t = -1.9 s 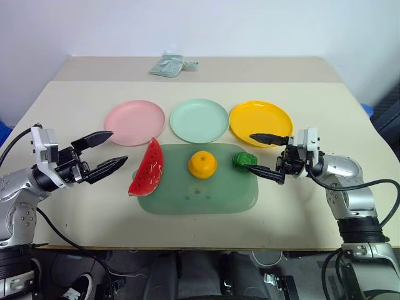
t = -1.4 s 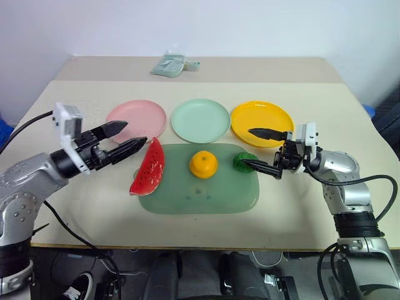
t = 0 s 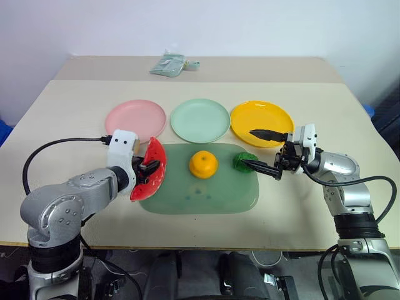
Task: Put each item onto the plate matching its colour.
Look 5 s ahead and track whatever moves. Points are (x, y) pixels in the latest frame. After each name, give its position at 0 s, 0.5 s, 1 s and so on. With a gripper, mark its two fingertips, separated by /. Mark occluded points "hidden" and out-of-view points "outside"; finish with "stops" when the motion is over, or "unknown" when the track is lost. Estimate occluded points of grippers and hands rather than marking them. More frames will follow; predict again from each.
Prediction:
red watermelon slice: (150, 171) (151, 168) (154, 169) (154, 157) (148, 141) (140, 126) (136, 117) stops
left gripper: (157, 161)/(160, 163) (146, 151)/(160, 154) (149, 158)/(162, 161) (148, 148)/(160, 151) (145, 132)/(155, 131) (142, 116)/(151, 111) (141, 104)/(156, 109) (156, 122)/(174, 142) (162, 136)/(176, 161) (155, 141)/(167, 170) (151, 148)/(162, 179)
right gripper: (249, 132)/(241, 160) (249, 132)/(241, 160) (250, 133)/(242, 162) (250, 133)/(242, 161) (249, 128)/(240, 156) (249, 122)/(238, 150) (248, 121)/(237, 148) (247, 124)/(236, 152) (239, 127)/(229, 155) (221, 136)/(212, 163) (207, 142)/(199, 168)

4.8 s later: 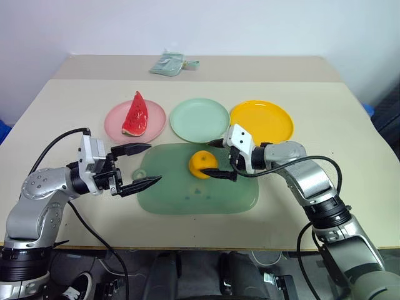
orange fruit: (202, 164) (202, 164) (206, 162) (225, 145) (244, 127) (253, 120) stops
green toy cabbage: hidden hidden hidden hidden (241, 161) (237, 156) (227, 142) (217, 129) (195, 116) (189, 126) (185, 129)
left gripper: (151, 146)/(162, 176) (152, 148)/(162, 179) (154, 147)/(165, 177) (160, 143)/(172, 171) (166, 139)/(180, 164) (165, 138)/(179, 163) (162, 139)/(176, 165) (160, 141)/(173, 166) (149, 136)/(166, 156) (148, 135)/(165, 156) (150, 140)/(161, 166)
right gripper: (207, 143)/(199, 171) (206, 146)/(198, 170) (209, 149)/(200, 170) (230, 133)/(217, 149) (251, 117)/(235, 128) (252, 99)/(233, 113) (238, 108)/(221, 122) (224, 117)/(209, 131) (202, 112)/(188, 126) (211, 94)/(196, 111) (233, 136)/(228, 165)

